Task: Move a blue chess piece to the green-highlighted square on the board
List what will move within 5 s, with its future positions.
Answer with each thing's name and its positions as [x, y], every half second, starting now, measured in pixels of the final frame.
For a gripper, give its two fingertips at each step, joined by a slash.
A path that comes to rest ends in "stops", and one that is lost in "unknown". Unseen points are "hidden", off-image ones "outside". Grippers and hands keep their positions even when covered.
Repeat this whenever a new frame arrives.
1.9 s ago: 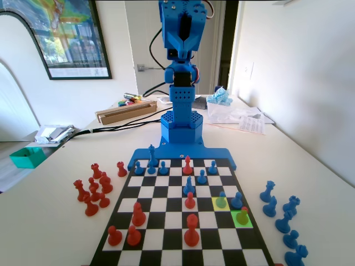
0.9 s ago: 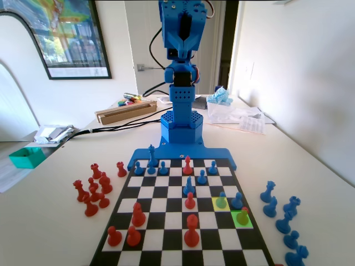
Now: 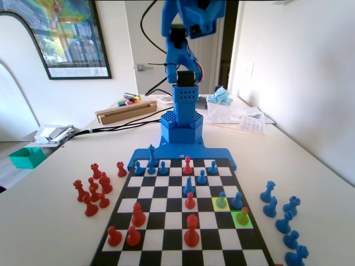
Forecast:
red pawn: [243, 216] [243, 216] [243, 216] [243, 216] [243, 216] [243, 216] [243, 216] [243, 216] [241, 216] [217, 199] [161, 156]
gripper: [203, 53]/[203, 53] [210, 106]/[210, 106] [215, 163]/[224, 166] [228, 204]/[245, 211] [238, 221]/[255, 227] [242, 226]/[259, 231] [238, 226]/[254, 231] [230, 222]/[243, 226] [229, 223]/[231, 223] [235, 229]/[237, 230] [190, 182]/[192, 183]

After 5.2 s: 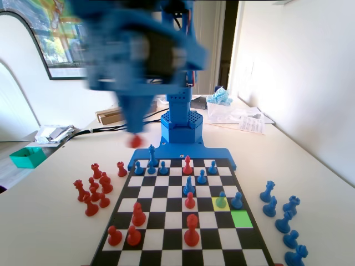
red pawn: [135, 136] [67, 139] [54, 169] [48, 189] [73, 199] [74, 201] stops
gripper: [132, 156]/[134, 157] [70, 154]/[70, 155] [58, 178]/[57, 180] [54, 200]/[53, 201] [75, 205]/[74, 207] [74, 209]/[74, 212] [86, 199]/[86, 205] [67, 168]/[68, 172] [154, 173]/[160, 175] [202, 183]/[209, 184] [211, 197]/[220, 199]

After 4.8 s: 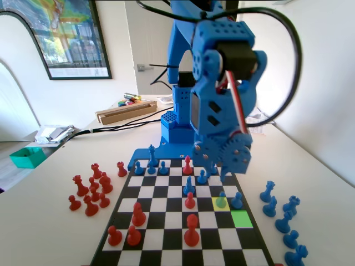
gripper: [207, 189]/[216, 190] [216, 203]/[226, 205] [218, 207]/[229, 209] [213, 204]/[223, 205] [213, 205]/[223, 205] [214, 207]/[224, 208] [213, 208]/[223, 209] [214, 210]/[223, 210] [215, 211]/[224, 212] [214, 211]/[221, 212] [215, 210]/[216, 210]

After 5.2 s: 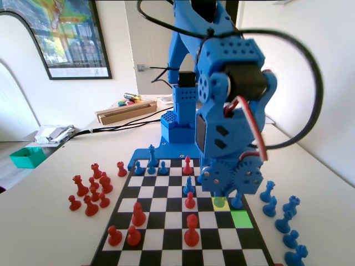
blue pawn: [220, 199] [236, 209] [241, 212] [239, 213] [241, 215] stops
gripper: [213, 210]/[215, 210] [232, 222]/[234, 222] [238, 227]/[240, 227] [233, 224]/[235, 224] [233, 226]/[238, 226] [230, 226]/[241, 226] [233, 172]/[250, 172] [212, 70]/[214, 70] [194, 75]/[194, 75] [189, 80]/[189, 80] [180, 73]/[180, 73]

